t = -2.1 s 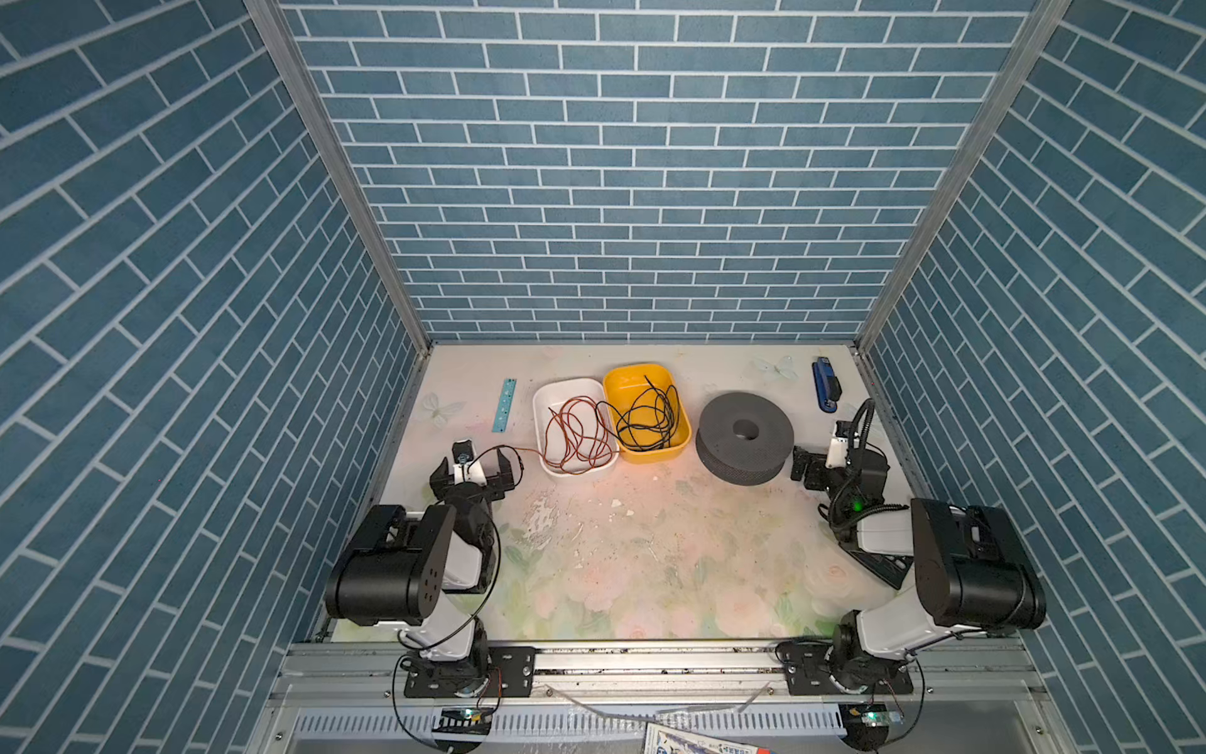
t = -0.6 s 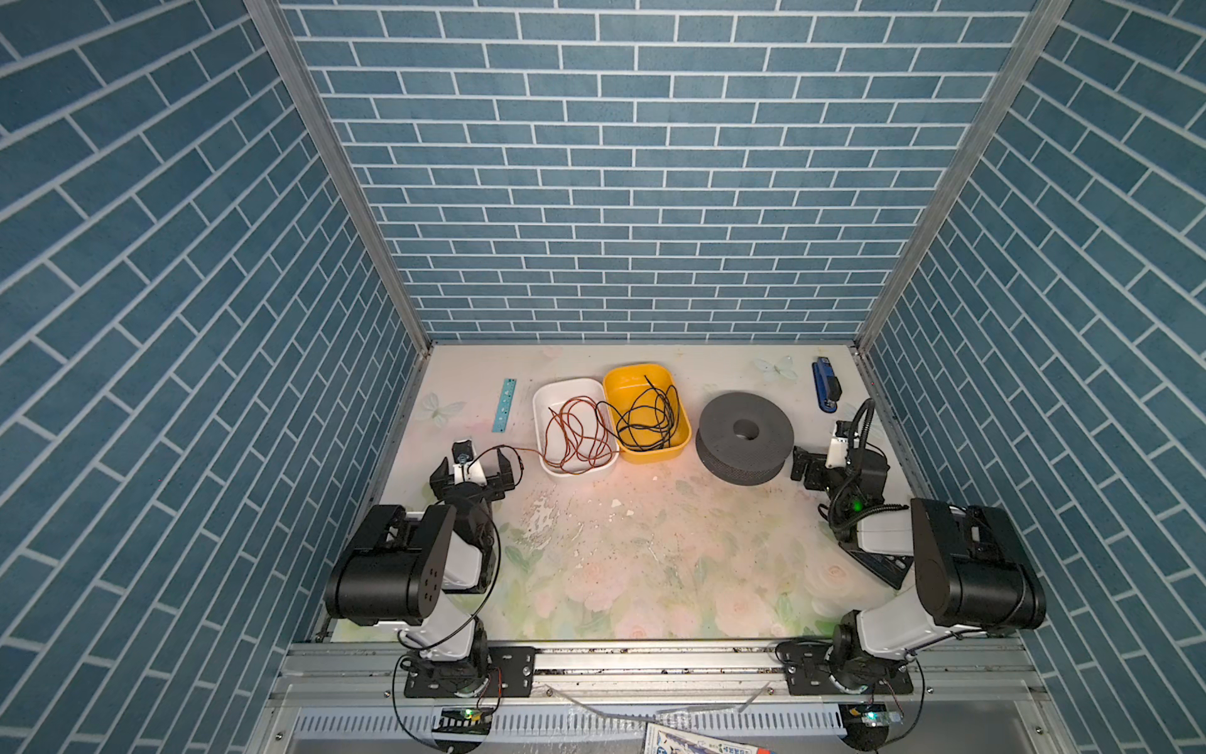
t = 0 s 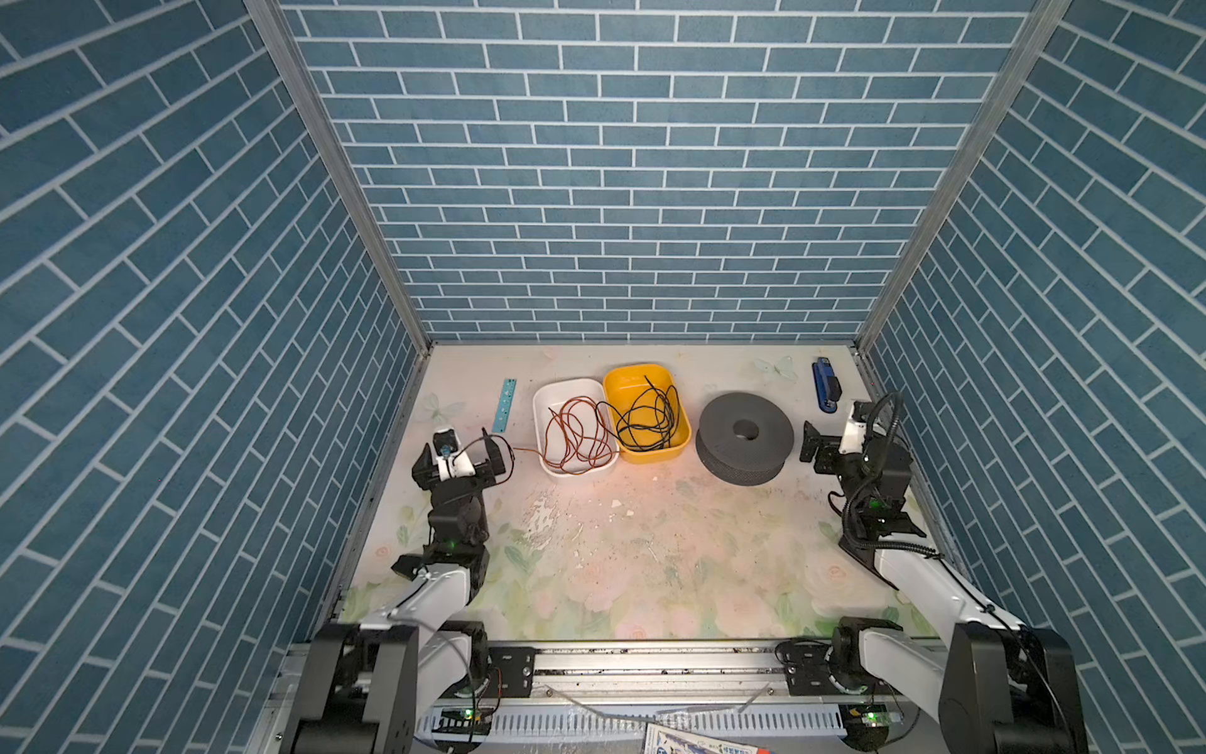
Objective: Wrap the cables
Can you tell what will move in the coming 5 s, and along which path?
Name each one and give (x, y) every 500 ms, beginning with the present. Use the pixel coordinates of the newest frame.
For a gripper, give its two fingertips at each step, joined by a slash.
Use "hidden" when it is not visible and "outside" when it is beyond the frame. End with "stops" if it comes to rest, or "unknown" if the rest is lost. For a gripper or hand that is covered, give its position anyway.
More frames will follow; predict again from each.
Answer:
black cable: (644, 418) (644, 418) (644, 418) (644, 418) (645, 419) (648, 426) (646, 417) (643, 406) (642, 400) (654, 417) (666, 434)
robot's left gripper: (432, 445)/(484, 432) (431, 418)/(486, 405) (496, 450)/(543, 442) (533, 447)/(574, 448) (538, 445)/(580, 447) (537, 461)/(579, 462) (536, 470)/(577, 471) (539, 474)/(580, 474) (553, 471)/(590, 470) (558, 462)/(595, 461) (572, 453)/(607, 453)
robot's right gripper: (805, 424)/(854, 427) (781, 412)/(828, 417) (733, 403)/(776, 409) (679, 406)/(719, 405) (651, 397)/(687, 393) (644, 410)/(674, 404) (647, 412)/(662, 408) (656, 410)/(657, 410) (654, 377)/(655, 377) (666, 379)/(667, 379) (691, 406)/(692, 405)

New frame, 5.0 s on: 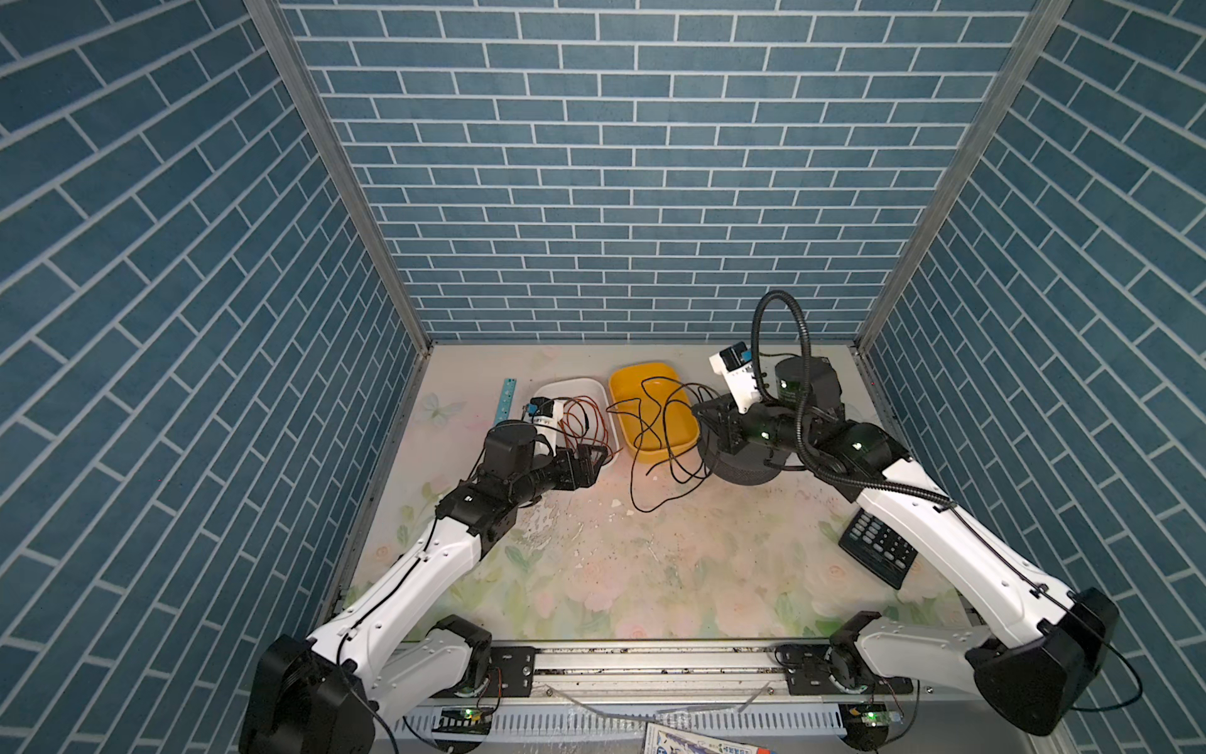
black cable: (667, 435) (688, 496) (692, 505) (678, 510) (662, 513) (656, 524) (652, 524) (652, 524) (650, 522) (642, 516) (641, 518)
robot's left gripper: (572, 452)/(607, 452) (574, 454)/(606, 453) (608, 467)/(633, 468) (610, 459)/(637, 463) (586, 462)/(616, 467) (587, 496)/(614, 497) (600, 492)/(626, 493) (620, 492)/(646, 502) (633, 491)/(638, 493) (617, 454)/(620, 455) (595, 443)/(607, 448)
robot's right gripper: (692, 410)/(693, 409) (720, 460)/(721, 459) (728, 455)/(729, 454) (708, 469)/(709, 469) (667, 484)/(675, 478) (674, 494)/(691, 484) (673, 496)/(692, 485) (683, 508)/(710, 497) (702, 488)/(732, 481) (698, 492)/(724, 486) (678, 511)/(699, 505)

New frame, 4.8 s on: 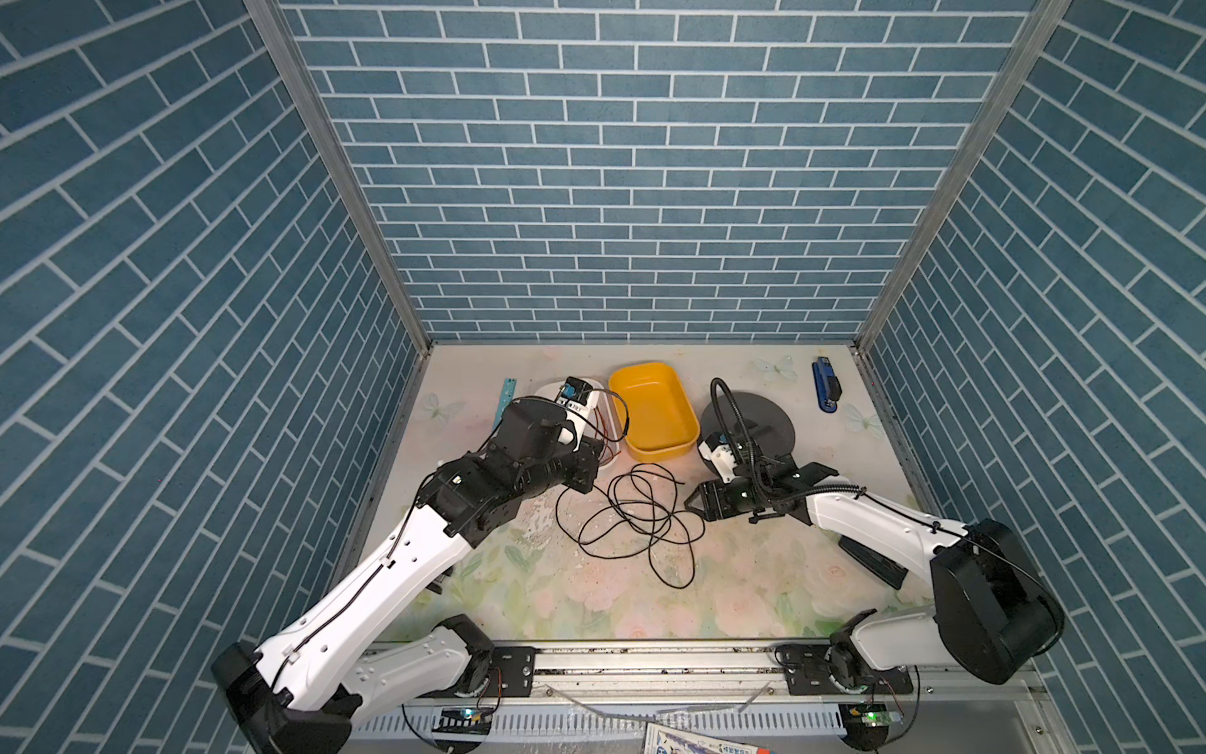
black cable: (641, 518) (641, 518) (641, 518) (641, 519) (641, 520) (648, 513) (648, 511) (655, 508) (659, 505) stops
robot's left gripper: (600, 445)/(603, 446) (576, 474)/(602, 480) (552, 513)/(584, 511) (538, 522)/(568, 511) (547, 535)/(571, 522) (564, 537)/(584, 524) (575, 536)/(585, 528) (593, 490)/(595, 490) (576, 426)/(577, 426) (528, 431)/(529, 431) (551, 467)/(552, 466)
robot's right gripper: (685, 506)/(707, 501) (662, 509)/(682, 499) (632, 511)/(651, 500) (582, 524)/(602, 523) (582, 500)/(587, 501) (624, 477)/(624, 477) (634, 482)/(635, 482) (685, 466)/(685, 466) (705, 485)/(706, 485) (769, 501)/(770, 501) (746, 498)/(773, 497)

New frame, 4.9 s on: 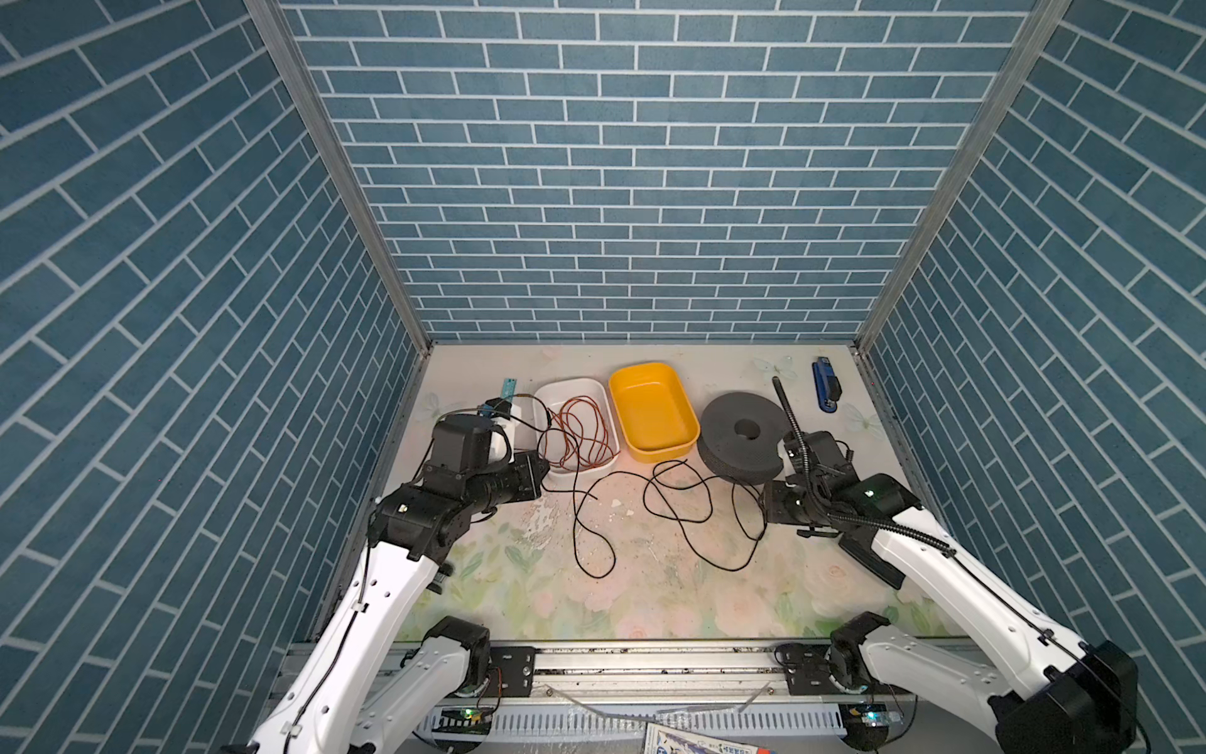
black cable: (665, 509) (665, 509) (665, 509) (666, 512) (678, 520) (695, 525) (698, 524) (700, 522) (712, 521) stops
robot's left gripper: (547, 465)/(549, 465) (559, 472)/(560, 472) (560, 483)/(562, 482) (558, 483)/(559, 483) (551, 468)/(552, 468) (544, 436)/(545, 436) (545, 447)/(546, 447) (552, 470)/(553, 470) (559, 487)/(560, 487) (555, 503)/(556, 503) (558, 519)/(559, 519)
robot's right gripper: (759, 503)/(783, 505) (688, 488)/(711, 480) (661, 488)/(678, 480) (670, 490)/(670, 490) (722, 459)/(722, 459) (856, 457)/(857, 457) (882, 465)/(885, 467) (808, 477)/(837, 491) (719, 485)/(743, 484) (739, 480)/(768, 495) (755, 457)/(776, 479)

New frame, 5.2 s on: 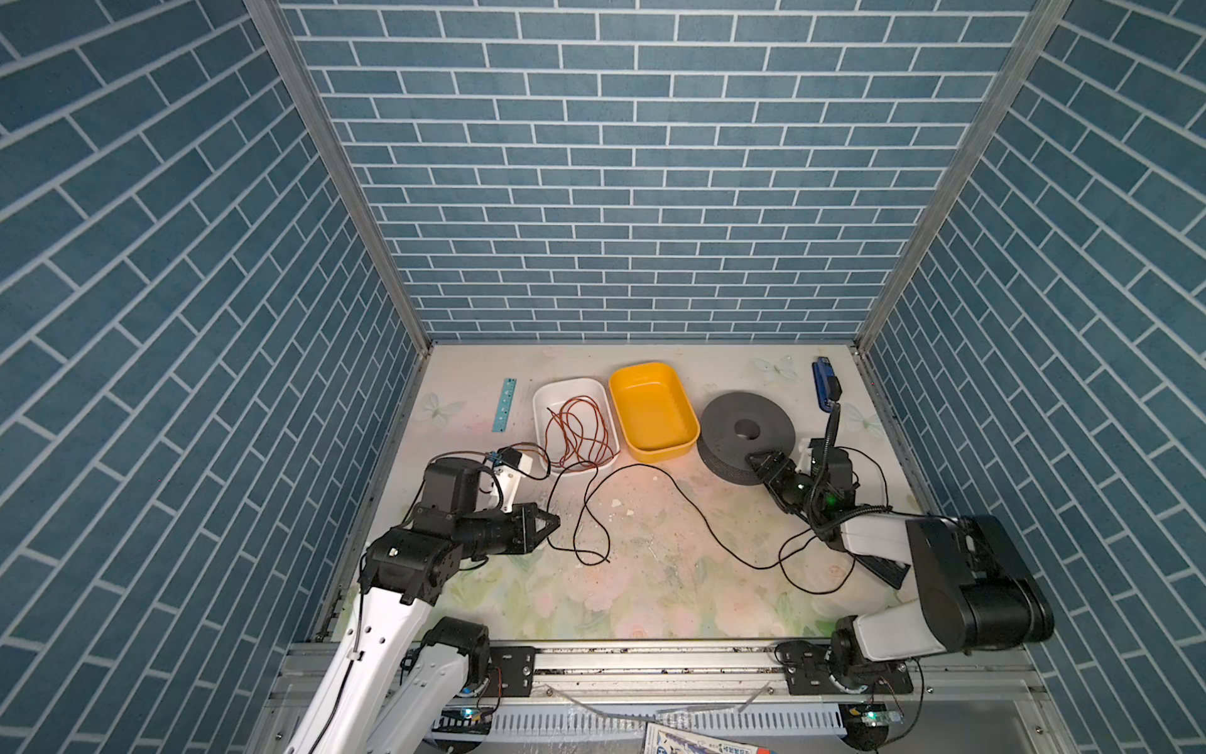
dark grey spool: (744, 437) (744, 437) (774, 449) (786, 464) (750, 456) (697, 461) (648, 471) (645, 485) (641, 490) stops
robot's right gripper: (748, 459)/(765, 481) (746, 447)/(749, 454) (769, 459)/(769, 460) (776, 477)/(777, 477) (742, 477)/(743, 477) (668, 496)/(669, 496) (640, 495)/(641, 495) (639, 510)/(640, 510) (630, 514)/(637, 512) (616, 510)/(637, 501) (606, 522)/(635, 501)

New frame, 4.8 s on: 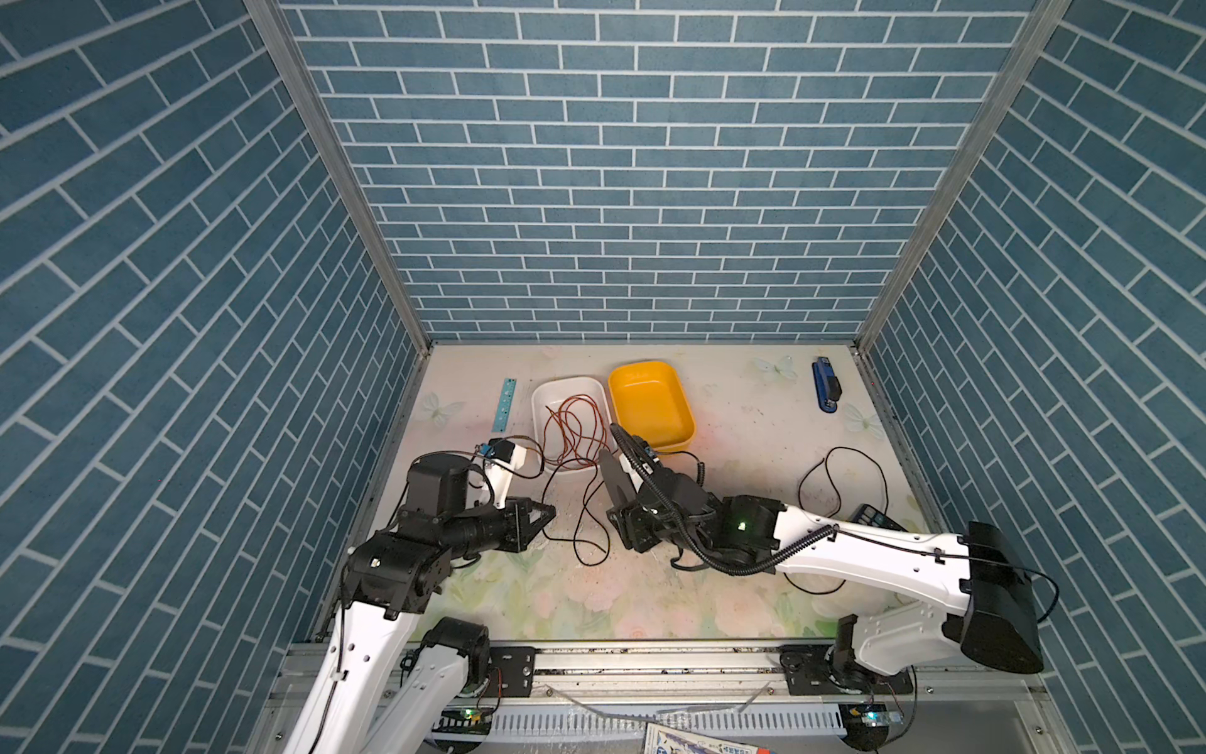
robot's left gripper: (554, 512)/(555, 512) (560, 526)/(561, 526) (565, 526)/(566, 526) (566, 523)/(567, 523) (564, 522)/(565, 523) (565, 521)/(566, 522) (562, 517)/(567, 518) (530, 505)/(570, 516) (515, 492)/(558, 505) (550, 494)/(579, 494) (574, 485)/(598, 485)
robot's right gripper: (608, 515)/(637, 500) (605, 515)/(632, 489) (597, 504)/(619, 475) (589, 500)/(608, 471) (586, 493)/(599, 467) (585, 478)/(590, 467) (587, 471)/(588, 470) (598, 466)/(599, 465) (617, 474)/(618, 473) (621, 520)/(622, 519) (657, 537)/(657, 536)

